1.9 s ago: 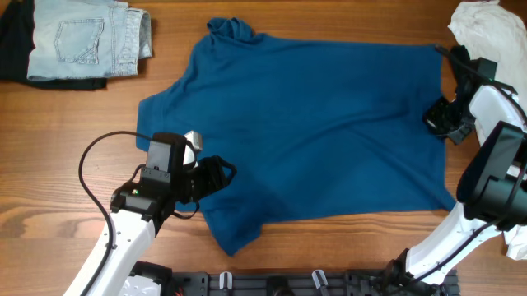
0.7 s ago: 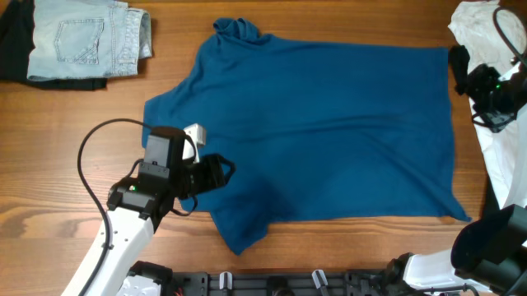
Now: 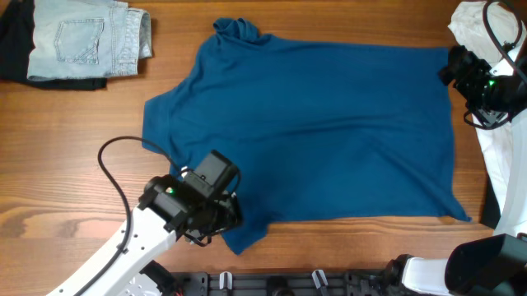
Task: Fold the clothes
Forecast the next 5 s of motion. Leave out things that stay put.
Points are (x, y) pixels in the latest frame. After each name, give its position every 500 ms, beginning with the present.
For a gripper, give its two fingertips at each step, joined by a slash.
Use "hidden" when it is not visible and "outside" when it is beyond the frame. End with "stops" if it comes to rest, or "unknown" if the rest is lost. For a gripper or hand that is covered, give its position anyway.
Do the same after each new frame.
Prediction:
robot's left gripper: (209, 229)/(239, 218) (207, 247)/(245, 228) (218, 247)/(249, 231) (221, 250)/(252, 233) (221, 250)/(252, 233) (221, 250)/(252, 233) (222, 249)/(253, 232) (222, 249)/(254, 232) (241, 241)/(243, 240) (237, 240)/(237, 240) (236, 220)/(236, 220)
robot's right gripper: (441, 72)/(469, 102) (436, 81)/(464, 112) (439, 104)/(468, 139) (428, 159)/(456, 200) (447, 175)/(462, 218) (486, 185)/(491, 229) (458, 201)/(462, 242) (459, 206)/(461, 230) (455, 216)/(456, 224) (453, 223)/(453, 223) (469, 202)/(469, 203)

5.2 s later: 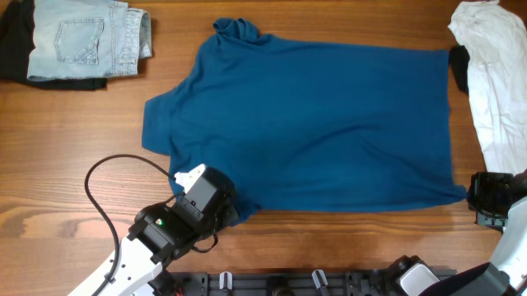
blue t-shirt: (306, 126) (304, 109) (301, 104) stops
robot's left gripper: (230, 207)/(230, 207) (210, 160)/(210, 160) (214, 140)/(214, 140) (215, 139)/(215, 138) (214, 130)/(218, 128) (196, 129)/(222, 119) (201, 148)/(223, 137) (216, 154)/(233, 143) (222, 143)/(226, 141) (221, 117)/(221, 117) (208, 117)/(237, 99)
robot's right gripper: (470, 195)/(470, 196) (461, 170)/(461, 170) (453, 143)/(453, 143) (447, 118)/(447, 118) (437, 115)/(437, 115) (435, 88)/(446, 122) (425, 70)/(439, 101) (416, 70)/(430, 100) stops

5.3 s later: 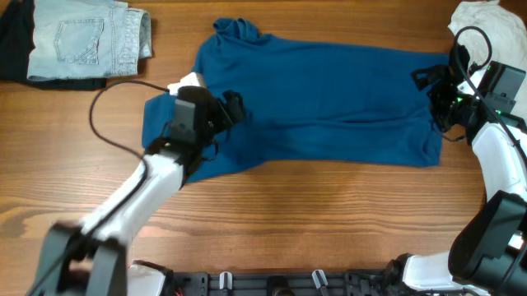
robot's left gripper: (207, 111)/(239, 96) (215, 148)/(248, 139) (206, 112)/(239, 112) (208, 124)/(237, 128) (214, 124)/(220, 125) (215, 106)/(215, 106) (191, 87)/(194, 87) (177, 90)/(210, 93) (217, 122)/(217, 122) (188, 115)/(189, 115) (172, 115)/(172, 115)
robot's right gripper: (414, 74)/(429, 104) (414, 75)/(429, 104) (414, 75)/(430, 104) (415, 75)/(432, 104) (415, 75)/(432, 105) (415, 76)/(431, 105) (415, 77)/(432, 106) (415, 77)/(431, 107) (415, 78)/(431, 107) (415, 78)/(431, 107) (412, 93)/(429, 117)

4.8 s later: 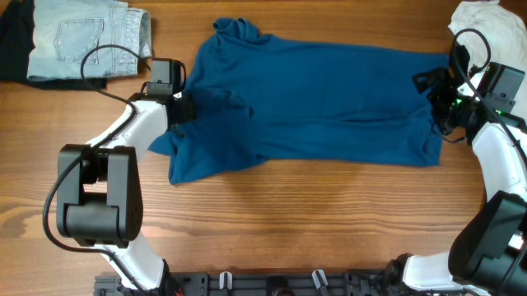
blue t-shirt: (301, 104) (301, 104) (301, 104) (301, 104) (300, 105) (300, 106) (301, 109) (302, 111) (303, 113) (304, 115) (304, 118)
robot's left gripper: (177, 111)/(181, 110) (173, 95)/(173, 95) (212, 132)/(212, 132) (200, 142)/(201, 142) (195, 144)/(195, 144) (185, 164)/(185, 164) (173, 135)/(173, 135) (210, 141)/(210, 141) (201, 149)/(201, 149) (193, 163)/(193, 163) (168, 127)/(192, 116)
robot's right gripper: (414, 79)/(431, 108) (408, 110)/(414, 118) (395, 141)/(397, 143) (412, 162)/(413, 163) (415, 159)/(416, 159) (420, 169)/(420, 170) (446, 160)/(446, 160) (418, 156)/(418, 156) (417, 166)/(417, 166) (425, 183)/(425, 183) (447, 142)/(455, 158)

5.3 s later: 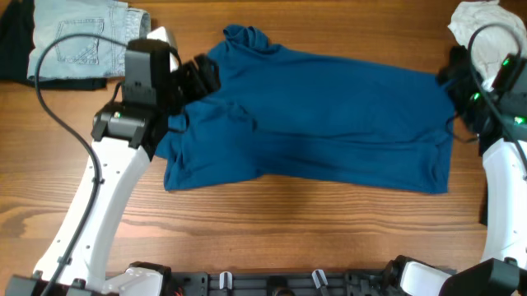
robot's left gripper: (182, 74)/(216, 60) (229, 27)/(264, 16) (243, 30)/(272, 19) (248, 44)/(273, 33) (258, 46)/(279, 38) (261, 49)/(274, 44) (265, 48)/(269, 47) (262, 52)/(265, 50) stops
robot's right gripper: (446, 60)/(468, 94) (441, 35)/(469, 63) (424, 62)/(453, 87) (421, 69)/(451, 92) (421, 69)/(451, 92) (426, 69)/(452, 90) (436, 72)/(460, 91) (452, 71)/(473, 87) (448, 79)/(465, 91) (445, 77)/(460, 90) (448, 80)/(455, 86)

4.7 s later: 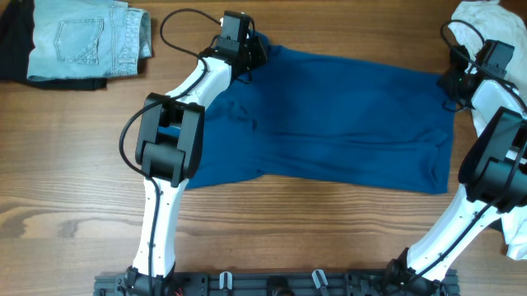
blue t-shirt: (304, 119) (304, 120) (304, 120) (304, 122) (304, 125) (304, 128) stops
robot's left gripper: (262, 52)/(266, 50) (262, 51)/(265, 50) (265, 49)/(265, 49) (250, 55)/(250, 54) (243, 71)/(243, 71) stops
robot's right gripper: (444, 78)/(458, 90) (452, 83)/(452, 83) (454, 87)/(454, 87) (453, 89)/(454, 89) (453, 94)/(453, 95) (465, 86)/(465, 87) (456, 80)/(471, 96) (442, 76)/(457, 92) (442, 77)/(452, 85) stops

